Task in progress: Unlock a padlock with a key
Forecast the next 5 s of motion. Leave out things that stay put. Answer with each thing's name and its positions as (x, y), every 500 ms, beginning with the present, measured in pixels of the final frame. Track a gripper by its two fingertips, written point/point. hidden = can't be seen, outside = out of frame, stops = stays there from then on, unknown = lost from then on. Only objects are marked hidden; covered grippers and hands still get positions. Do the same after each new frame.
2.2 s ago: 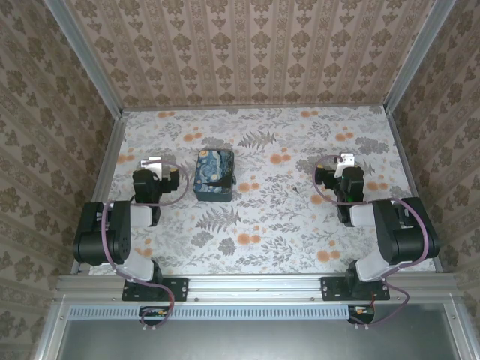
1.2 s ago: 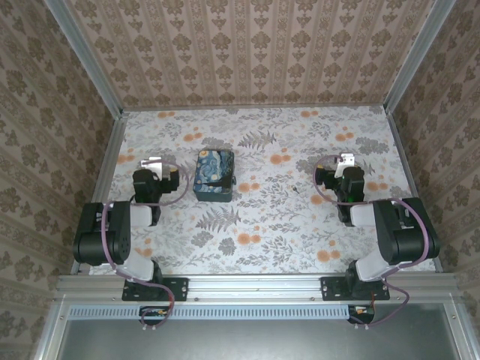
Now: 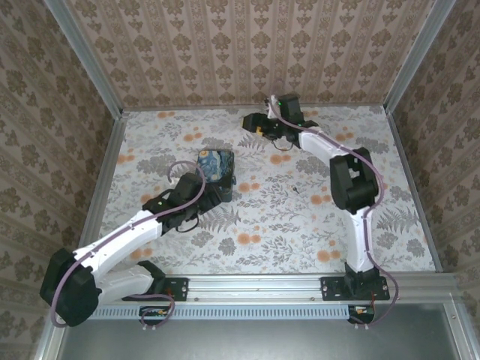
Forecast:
blue Starry Night tin box: (215, 175) (215, 175) (222, 177) (235, 179) (246, 173) stops
robot's left gripper: (197, 205)/(217, 192) (200, 200)/(216, 185) (193, 191)/(209, 175) (207, 179)/(224, 164) (222, 163)/(239, 149) (222, 156)/(238, 141) (219, 152)/(236, 139) (227, 165)/(245, 153) (227, 164)/(244, 152) (228, 161)/(244, 148) (227, 159)/(241, 146)
robot's right gripper: (241, 123)/(253, 128) (212, 136)/(223, 140) (217, 153)/(226, 158) (239, 160)/(250, 168) (256, 158)/(266, 168) (271, 148)/(280, 158) (288, 174)/(297, 176) (288, 182)/(297, 181) (286, 184)/(294, 182) stops

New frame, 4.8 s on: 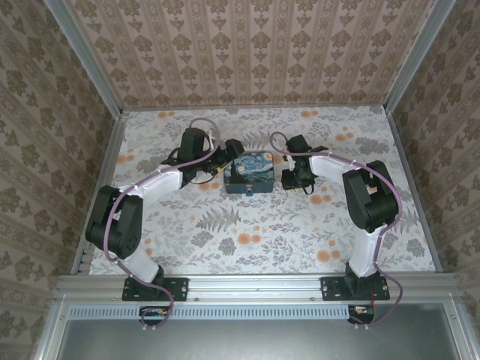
small padlock with key: (295, 190) hidden hidden hidden (270, 224) hidden hidden hidden hidden hidden hidden
robot's left gripper: (229, 161)/(244, 148) (227, 161)/(241, 148) (232, 173)/(249, 161) (229, 184)/(247, 172) stops
robot's right gripper: (285, 185)/(293, 183) (290, 186)/(291, 186) (288, 195)/(288, 195) (268, 218)/(274, 218) (268, 214)/(276, 214) (266, 220)/(274, 217) stops

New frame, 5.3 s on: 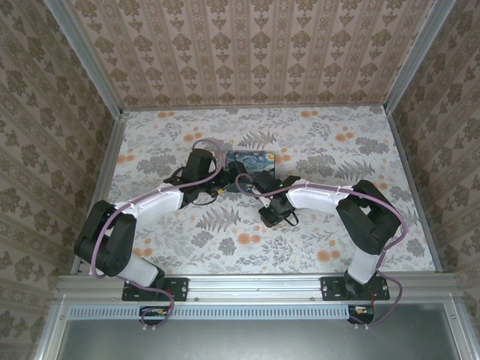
small padlock with key: hidden hidden hidden hidden hidden hidden (255, 178) (255, 178) (265, 179) (269, 190) (266, 207)
robot's left gripper: (229, 183)/(246, 170) (229, 183)/(246, 170) (229, 185)/(245, 171) (234, 185)/(248, 169) (246, 178)/(250, 160) (257, 172)/(255, 153) (257, 165)/(255, 153) (257, 164)/(256, 159) (258, 167)/(258, 167) (270, 199)/(270, 199) (255, 222)/(266, 222)
robot's right gripper: (265, 221)/(272, 217) (269, 218)/(269, 218) (264, 213)/(265, 213) (261, 205)/(261, 205) (252, 178)/(253, 178) (245, 169)/(245, 169) (250, 171)/(250, 171) (252, 172)/(252, 172) (266, 169)/(266, 169) (275, 182)/(278, 182) (276, 197)/(285, 198)

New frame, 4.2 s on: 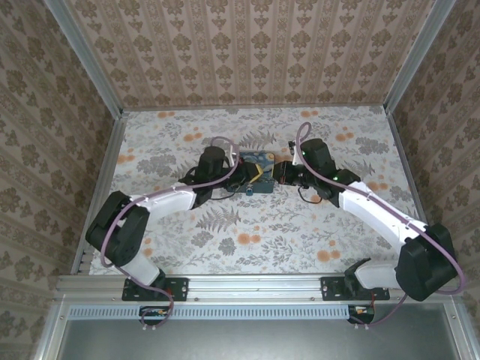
small padlock with key: (271, 180) (268, 197) (264, 214) (262, 228) (262, 228) hidden hidden hidden hidden hidden hidden
robot's left gripper: (263, 170)/(263, 170) (266, 217)/(266, 217) (253, 218)/(267, 218) (225, 191)/(242, 183) (216, 185)/(232, 174) (217, 186)/(232, 175) (218, 186)/(233, 175) (214, 186)/(229, 174) (210, 185)/(225, 173) stops
robot's right gripper: (270, 170)/(272, 170) (276, 190)/(282, 191) (273, 203)/(281, 204) (263, 219)/(275, 216) (255, 222)/(266, 218) (253, 228)/(262, 223) (258, 236)/(269, 230) (258, 233)/(268, 224) (258, 234)/(266, 225) (258, 231)/(262, 226) (258, 228)/(259, 227)

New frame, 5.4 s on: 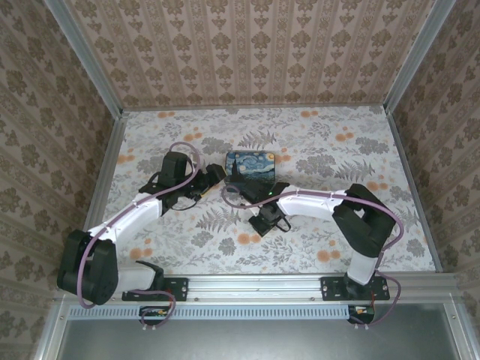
robot's left gripper: (212, 185)/(225, 173) (213, 187)/(227, 175) (218, 189)/(231, 177) (230, 193)/(242, 179) (245, 189)/(251, 173) (252, 180)/(254, 164) (253, 179)/(253, 165) (252, 178)/(253, 169) (252, 177)/(252, 170) stops
robot's right gripper: (258, 227)/(259, 227) (256, 225)/(256, 224) (256, 225)/(256, 224) (254, 213)/(254, 213) (247, 187)/(248, 186) (243, 181)/(243, 180) (244, 178)/(244, 178) (247, 181)/(247, 181) (248, 181)/(249, 181) stops

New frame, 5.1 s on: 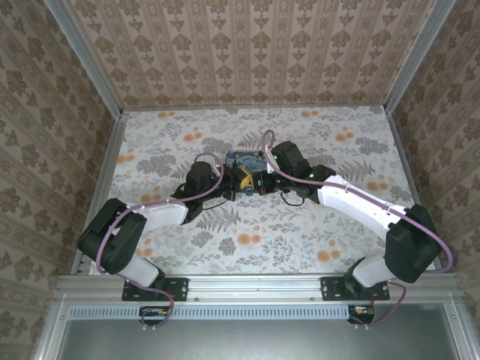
small padlock with key: (251, 185) (255, 176) (256, 166) (255, 157) (253, 157) (253, 158) (252, 159) (251, 163) (252, 164) (253, 165) (258, 191)
robot's left gripper: (251, 173)/(251, 173) (248, 168)/(248, 168) (251, 154)/(251, 154) (255, 152)/(255, 152) (254, 149)/(254, 149) (254, 149)/(254, 149) (254, 150)/(254, 150) (256, 152)/(256, 152) stops
robot's right gripper: (251, 181)/(252, 181) (261, 177)/(271, 177) (258, 159)/(262, 163) (256, 153)/(258, 156) (253, 155)/(255, 158) (251, 157)/(253, 160) (250, 159)/(252, 161) (251, 163)/(255, 162) stops

